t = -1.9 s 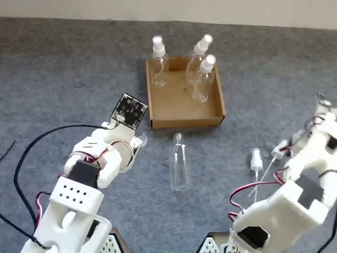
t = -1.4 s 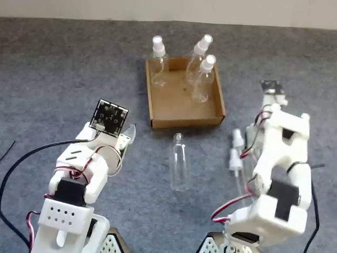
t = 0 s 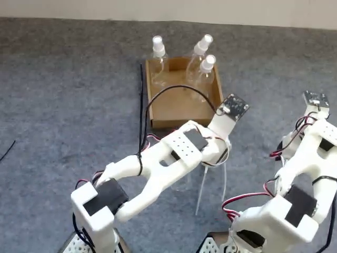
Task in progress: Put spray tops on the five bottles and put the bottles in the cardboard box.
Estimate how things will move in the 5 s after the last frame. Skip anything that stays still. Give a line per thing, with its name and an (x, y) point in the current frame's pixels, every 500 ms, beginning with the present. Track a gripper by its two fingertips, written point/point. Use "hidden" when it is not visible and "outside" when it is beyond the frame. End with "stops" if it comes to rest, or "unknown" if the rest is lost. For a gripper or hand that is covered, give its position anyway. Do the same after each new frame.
clear plastic bottle: (286, 159) (284, 158) (280, 157) (280, 157) (282, 157) (282, 157) hidden hidden hidden (186, 112) (170, 138)
white spray top with tube: (205, 171) (205, 171) (205, 171) (201, 168) (195, 152) (158, 112) (107, 105) (91, 114) (82, 98) (72, 79) (108, 61)
left gripper: (203, 150)/(219, 158) (201, 151)/(215, 158) (201, 151)/(215, 158) (205, 152)/(213, 157) (204, 135)/(212, 141) (164, 90)/(175, 93) (107, 80)/(119, 82) (91, 92)/(104, 94) (77, 80)/(94, 81) (62, 63)/(83, 63) (100, 43)/(124, 43)
right gripper: (277, 154)/(296, 159) (274, 152)/(294, 158) (270, 149)/(290, 155) (270, 149)/(290, 155) (274, 150)/(293, 156) (273, 152)/(292, 158) (265, 156)/(285, 162) (267, 155)/(287, 161) (223, 133)/(244, 132) (171, 108)/(194, 100) (153, 132)/(176, 122)

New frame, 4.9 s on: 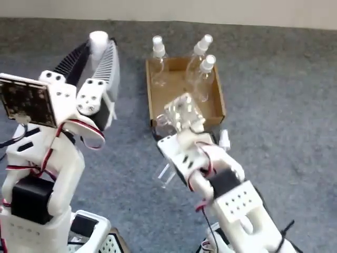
clear plastic bottle: (171, 136) (168, 147) (169, 147) (169, 147) (169, 147) (170, 146) (173, 145) (174, 144) (175, 142) (167, 131) (144, 105)
white spray top with tube: (97, 58) (151, 73) (156, 74) (161, 74) (163, 89) (163, 118) (166, 128) (169, 126) (171, 125) (163, 111) (141, 80)
left gripper: (89, 41)/(113, 40) (145, 52)/(166, 56) (148, 53)/(170, 57) (154, 54)/(175, 59) (158, 71)/(176, 75) (156, 100)/(176, 106) (151, 107)/(176, 116) (134, 101)/(161, 109) (117, 95)/(146, 102) (106, 97)/(136, 103) (101, 110)/(135, 118)
right gripper: (154, 130)/(177, 121) (149, 141)/(168, 127) (149, 141)/(168, 127) (148, 141)/(168, 126) (149, 145)/(169, 127) (153, 145)/(174, 125) (158, 139)/(181, 122) (159, 136)/(182, 120) (160, 133)/(184, 117) (151, 120)/(176, 106) (128, 89)/(155, 81)

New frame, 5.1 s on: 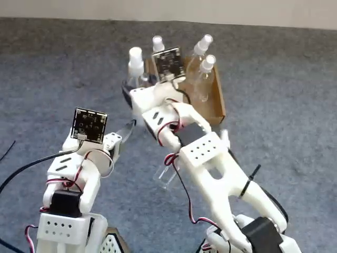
clear plastic bottle: (140, 100) (143, 113) (155, 103) (160, 84) (160, 83) (160, 87) (162, 89) (164, 92) (166, 93) stops
white spray top with tube: (137, 73) (144, 89) (162, 84) (166, 66) (165, 65) (166, 69) hidden hidden hidden hidden (168, 81)
left gripper: (100, 112)/(135, 121) (103, 108)/(135, 120) (106, 110)/(140, 119) (92, 112)/(127, 118) (89, 113)/(124, 118) stops
right gripper: (124, 83)/(151, 76) (128, 96)/(155, 91) (139, 89)/(165, 87) (149, 70)/(172, 74) (150, 70)/(172, 74) (150, 74)/(173, 78) (151, 77)/(174, 80) (152, 79)/(179, 80) (152, 82)/(184, 80) (168, 104)/(196, 101) (166, 147)/(189, 144)

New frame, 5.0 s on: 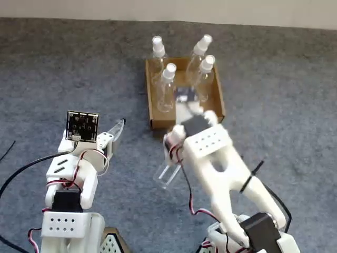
clear plastic bottle: (174, 164) (174, 164) (207, 159) (272, 148) (275, 153) (276, 157) (277, 157) (277, 157) (278, 157) (282, 160) (283, 161)
white spray top with tube: (225, 157) (225, 157) (225, 157) (225, 157) (225, 157) (225, 157) (225, 157) (225, 157) (209, 157) (210, 168) (204, 167)
left gripper: (89, 113)/(124, 119) (90, 114)/(125, 120) (90, 113)/(124, 119) (101, 115)/(135, 122) (167, 132)/(189, 147) (212, 136)/(230, 153) (213, 135)/(230, 146) (217, 138)/(231, 144) (217, 141)/(227, 148) (223, 159)/(231, 166) (224, 157)/(232, 165)
right gripper: (166, 147)/(189, 144) (164, 156)/(186, 158) (195, 158)/(217, 161) (259, 151)/(282, 154) (263, 156)/(285, 159) (265, 159)/(286, 163) (267, 160)/(287, 164) (267, 160)/(287, 164) (268, 161)/(288, 165) (273, 164)/(293, 168) (274, 165)/(294, 169)

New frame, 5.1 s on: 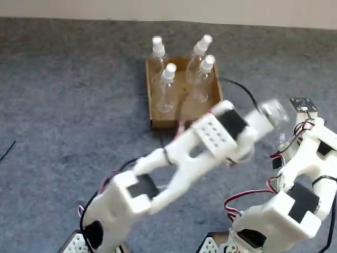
clear plastic bottle: (283, 161) (276, 155) (280, 142) (278, 140) (282, 118) (235, 105) (194, 127) (187, 138) (187, 141) stops
white spray top with tube: (203, 166) (120, 110) (90, 149) (89, 154) (88, 154) (87, 118) (127, 75) (172, 57) (201, 64) (207, 64) (207, 82)
left gripper: (224, 155)/(232, 164) (121, 96)/(134, 100) (86, 134)/(98, 137) (86, 138)/(99, 140) (86, 139)/(99, 141) (86, 98)/(99, 100) (122, 48)/(142, 52) (170, 29)/(191, 36) (202, 37)/(223, 45) (209, 37)/(230, 45) (209, 60)/(226, 69)
right gripper: (274, 165)/(294, 169) (267, 159)/(287, 163) (272, 137)/(291, 143) (267, 140)/(287, 146) (271, 118)/(291, 124) (225, 100)/(248, 99) (180, 123)/(206, 116) (171, 134)/(197, 125) (171, 134)/(198, 125) (171, 132)/(199, 124) (171, 137)/(201, 127)

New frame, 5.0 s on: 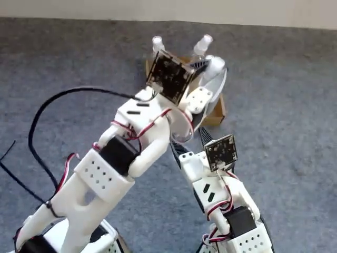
clear plastic bottle: (188, 142) (187, 142) (187, 141) (187, 141) (187, 141) (189, 139) (183, 135) (171, 128) (159, 122) (160, 116) (169, 111)
white spray top with tube: (207, 82) (184, 116) (185, 118) (187, 119) (188, 120) (189, 118) (185, 114) (176, 108) (168, 102) (168, 97) (175, 93)
left gripper: (209, 60)/(226, 69) (179, 96)/(196, 103) (170, 97)/(191, 106) (162, 80)/(184, 90) (168, 88)/(187, 96) (133, 88)/(156, 98) (123, 95)/(147, 107) (129, 106)/(153, 122) (134, 116)/(159, 137) (133, 121)/(156, 141) (126, 123)/(147, 136)
right gripper: (171, 137)/(201, 127) (171, 138)/(197, 127) (171, 135)/(198, 125) (171, 134)/(198, 126) (171, 133)/(198, 125) (171, 129)/(201, 122) (166, 123)/(195, 119) (157, 117)/(185, 117) (148, 112)/(174, 114) (150, 105)/(175, 108) (159, 99)/(183, 100)

